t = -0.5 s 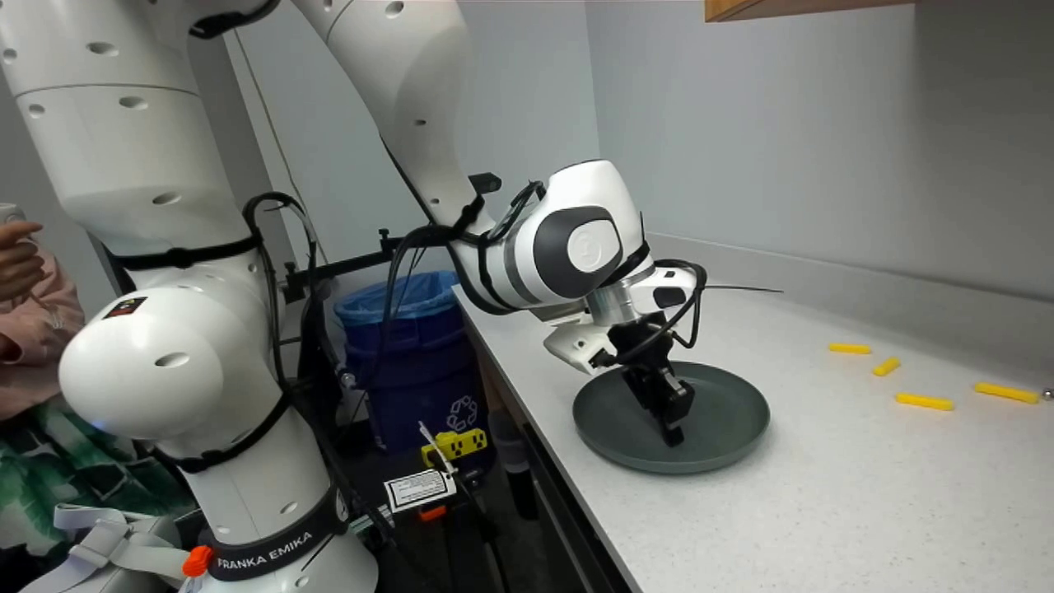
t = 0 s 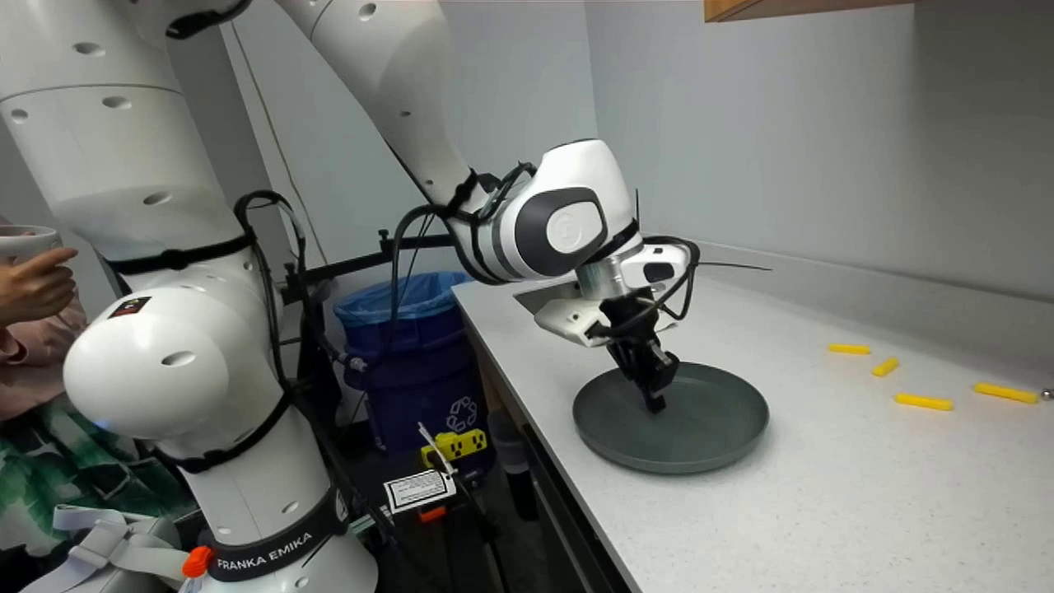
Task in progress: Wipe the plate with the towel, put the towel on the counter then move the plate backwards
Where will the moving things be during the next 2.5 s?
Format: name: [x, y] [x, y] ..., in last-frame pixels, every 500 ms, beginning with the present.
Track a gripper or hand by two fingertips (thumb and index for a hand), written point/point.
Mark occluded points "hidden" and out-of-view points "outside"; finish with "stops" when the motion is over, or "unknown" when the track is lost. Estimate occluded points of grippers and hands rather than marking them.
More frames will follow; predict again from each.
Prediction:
human hand: [20, 241]/[76, 252] [15, 243]/[64, 255] [10, 245]/[52, 258] [4, 243]/[31, 254] outside outside
gripper: [658, 408]/[657, 408] [617, 307]/[617, 306] [634, 280]/[617, 278] [649, 260]/[613, 259] [650, 247]/[614, 247] [650, 247]/[614, 247]

